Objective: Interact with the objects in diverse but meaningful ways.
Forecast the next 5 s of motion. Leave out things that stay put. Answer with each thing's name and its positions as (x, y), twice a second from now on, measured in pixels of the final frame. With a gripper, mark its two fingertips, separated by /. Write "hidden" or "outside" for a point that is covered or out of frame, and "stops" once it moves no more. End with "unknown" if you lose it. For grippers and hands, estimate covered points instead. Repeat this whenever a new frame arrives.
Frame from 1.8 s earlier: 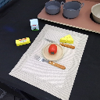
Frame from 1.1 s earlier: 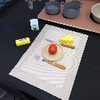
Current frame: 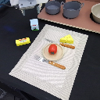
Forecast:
light blue milk carton: (35, 25) (35, 25) (35, 25) (35, 25) (34, 25) (35, 23) (35, 22) (32, 26) (29, 29) (29, 33) (28, 38)
gripper: (25, 12)/(38, 10) (27, 16)/(39, 14) (28, 20)/(40, 18) (28, 23)/(39, 21) (29, 26)/(38, 24) (31, 24)/(39, 23) (32, 20)/(41, 18) (27, 25)/(36, 23) (25, 31)/(34, 29) (25, 35)/(35, 33) (23, 38)/(34, 37)

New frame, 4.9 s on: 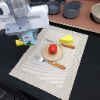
light blue milk carton: (28, 37) (26, 45) (26, 53) (27, 57) (28, 59) (28, 60) stops
gripper: (24, 37)/(34, 36) (21, 44)/(32, 43) (21, 55)/(32, 55) (22, 57)/(32, 57) (20, 58)/(33, 58) (19, 58)/(35, 58) (28, 46)/(45, 45) (39, 41)/(55, 39) (43, 42)/(58, 41) (43, 45)/(57, 44) (43, 47)/(57, 47)

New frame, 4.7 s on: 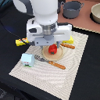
red tomato: (53, 49) (51, 49) (51, 49) (54, 47) (63, 37) (60, 30) (53, 30) (50, 31) (48, 30) (47, 30) (47, 30)
gripper: (43, 46)/(57, 45) (44, 49)/(57, 48) (46, 50)/(57, 49) (49, 50)/(57, 49) (60, 39)/(68, 37) (57, 30)/(64, 28) (50, 32)/(58, 30) (48, 32)/(54, 30) (46, 32)/(52, 30) (44, 30)/(52, 27) (44, 19)/(55, 15)

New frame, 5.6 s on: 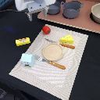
yellow butter block: (23, 42) (23, 42) (23, 42) (23, 42) (23, 42) (23, 42) (23, 42) (25, 40) (34, 29) (41, 25) (48, 22)
gripper: (32, 17)/(45, 13) (26, 22)/(36, 17) (27, 28)/(31, 19) (24, 33)/(23, 23) (24, 38)/(19, 29) (24, 43)/(20, 34) (22, 44)/(19, 38) (23, 42)/(21, 39) (32, 31)/(29, 28) (41, 20)/(38, 18) (48, 20)/(45, 17)

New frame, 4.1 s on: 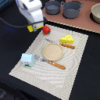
yellow butter block: (35, 26) (43, 24) (50, 22) (54, 23) (56, 26) (57, 27) (57, 29) (57, 31) stops
gripper: (34, 28)/(31, 25) (43, 20)/(40, 18) (50, 20)/(47, 18) (53, 24)/(51, 21) (54, 27)/(53, 23) (55, 27)/(57, 24) (55, 27)/(56, 24) (54, 28)/(58, 21) (56, 22)/(63, 14) (59, 18)/(69, 11) (63, 20)/(74, 13)

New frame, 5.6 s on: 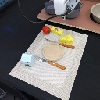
gripper: (65, 17)/(71, 9) (67, 18)/(72, 10) (69, 19)/(70, 11) (71, 26)/(72, 17) (73, 35)/(74, 25) (71, 37)/(70, 28) (69, 39)/(68, 30) (66, 42)/(65, 33) (67, 42)/(66, 33) (67, 41)/(67, 35) (67, 40)/(67, 36)

